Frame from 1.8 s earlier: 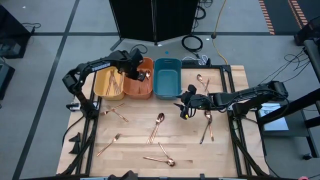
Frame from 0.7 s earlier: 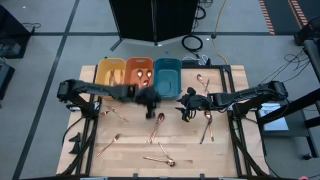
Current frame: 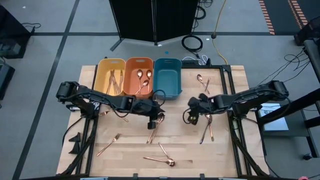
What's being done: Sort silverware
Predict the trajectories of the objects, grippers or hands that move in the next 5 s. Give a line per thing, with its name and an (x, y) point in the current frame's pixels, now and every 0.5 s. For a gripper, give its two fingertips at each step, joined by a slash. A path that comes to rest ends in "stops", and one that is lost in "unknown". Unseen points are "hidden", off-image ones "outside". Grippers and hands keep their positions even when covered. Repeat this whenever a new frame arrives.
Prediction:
copper spoon: (210, 125) (210, 125) (210, 125) (210, 125) (210, 125) (212, 124) (216, 123) (217, 123) (217, 123) (205, 114) (186, 101)
copper fork: (206, 129) (206, 129) (206, 129) (206, 129) (206, 129) (209, 129) (212, 129) stops
robot's left gripper: (165, 112)/(165, 116) (168, 100)/(168, 104) (168, 101)/(167, 104) (168, 101)/(167, 104) (168, 101)/(167, 104) (168, 101)/(167, 104) (168, 101)/(167, 104) (168, 101)/(167, 105) (168, 101)/(167, 105) (168, 102)/(167, 105) (168, 98)/(168, 101)
robot's right gripper: (188, 112)/(191, 107) (208, 121)/(212, 117) (209, 127)/(215, 124) (210, 128)/(215, 124) (211, 127)/(213, 126) (219, 124)/(219, 124) (223, 119)/(223, 119) (215, 120)/(217, 119) (215, 122)/(217, 119) (202, 112)/(202, 111) (185, 99)/(185, 99)

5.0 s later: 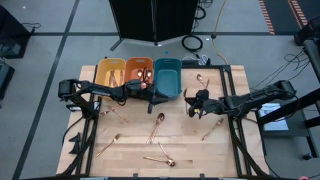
copper spoon: (186, 101) (179, 91) (171, 89) (166, 89) (166, 90) (163, 86) (147, 67) (141, 78) (142, 82) stops
robot's left gripper: (168, 98)/(168, 101) (170, 96)/(170, 99) (169, 93)/(170, 96) (169, 91)/(169, 94) (169, 92)/(169, 93) (168, 92)/(168, 92) (150, 71)/(150, 71) (141, 80)/(141, 80) (141, 79)/(142, 79) (139, 63)/(140, 64) (134, 77)/(134, 81)
robot's right gripper: (185, 99)/(185, 99) (178, 90)/(178, 90) (170, 89)/(170, 89) (165, 89)/(165, 89) (165, 89)/(165, 89) (166, 90)/(168, 87) (174, 97)/(178, 93) (174, 105)/(176, 100) (174, 107)/(176, 102) (179, 98)/(183, 93) (193, 75)/(196, 73)

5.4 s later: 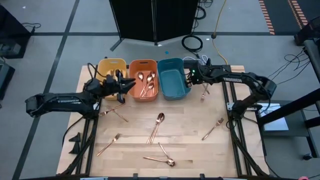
copper spoon: (166, 155) (166, 155) (166, 155) (166, 155) (166, 155) (166, 155) (166, 155) (166, 155) (166, 154) (164, 148) (158, 137)
robot's left gripper: (136, 80)/(136, 83) (137, 81)/(137, 84) (137, 81)/(137, 84) (141, 90)/(141, 93) (150, 111)/(150, 114) (166, 141)/(164, 144) (168, 156)/(165, 159) (165, 153)/(163, 156) (166, 152)/(163, 155) (165, 152)/(165, 153) (165, 147)/(165, 147)
robot's right gripper: (192, 79)/(192, 79) (186, 84)/(186, 84) (181, 80)/(181, 80) (175, 76)/(175, 76) (168, 101)/(168, 101) (172, 111)/(172, 111) (177, 114)/(177, 114) (178, 119)/(178, 119) (177, 119)/(177, 119) stops

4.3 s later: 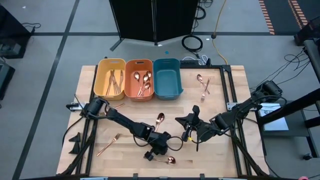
copper spoon: (166, 152) (160, 141) (155, 130) (150, 114) (145, 98) (140, 81) (138, 82) stops
robot's left gripper: (166, 152)/(164, 154) (165, 151)/(165, 151) (157, 131)/(156, 131) (137, 83)/(137, 83) (137, 75)/(137, 75) (138, 78)/(138, 78) (138, 79)/(139, 79) (136, 76)/(139, 78) (146, 81)/(148, 83) (159, 112)/(160, 115) (157, 126)/(158, 130)
robot's right gripper: (176, 118)/(176, 118) (175, 118)/(175, 118) (175, 119)/(175, 119) (174, 120)/(174, 120) (174, 120)/(174, 120) (174, 120)/(174, 120) (174, 120)/(174, 120) (174, 120)/(174, 120) (174, 120)/(174, 120) (180, 117)/(180, 117) (184, 113)/(184, 113)

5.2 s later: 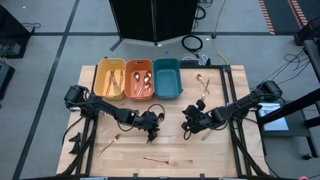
copper spoon: (157, 127) (157, 127) (157, 127) (157, 127) (157, 127) (158, 129) (156, 118) (149, 98) (140, 79) (140, 83) (139, 85)
robot's left gripper: (159, 127)/(160, 130) (157, 122)/(159, 125) (158, 127)/(160, 130) (157, 127)/(159, 130) (156, 127)/(158, 130) (158, 130)/(158, 130) (162, 127)/(162, 127) (147, 97)/(148, 97) (139, 75)/(139, 75) (139, 79)/(140, 79) (140, 79)/(143, 80)

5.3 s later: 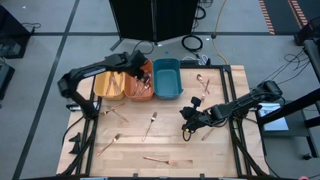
copper spoon: (203, 84) (203, 84) (203, 84) (203, 84) (203, 84) (203, 84) (194, 73) (172, 79) (159, 87) stops
robot's left gripper: (140, 73)/(143, 75) (146, 86)/(148, 89) (147, 91)/(147, 95) (147, 90)/(148, 94) (147, 90)/(148, 94) (147, 90)/(148, 94) (147, 90)/(148, 94) (147, 86)/(148, 90) (160, 87)/(161, 91) (161, 86)/(162, 90) (159, 88)/(160, 92)
robot's right gripper: (180, 111)/(180, 111) (181, 100)/(181, 100) (195, 79)/(195, 79) (199, 78)/(201, 77) (202, 83)/(205, 81) (200, 83)/(201, 83) (192, 69)/(192, 69) (170, 74)/(170, 74) (159, 88)/(159, 88) stops

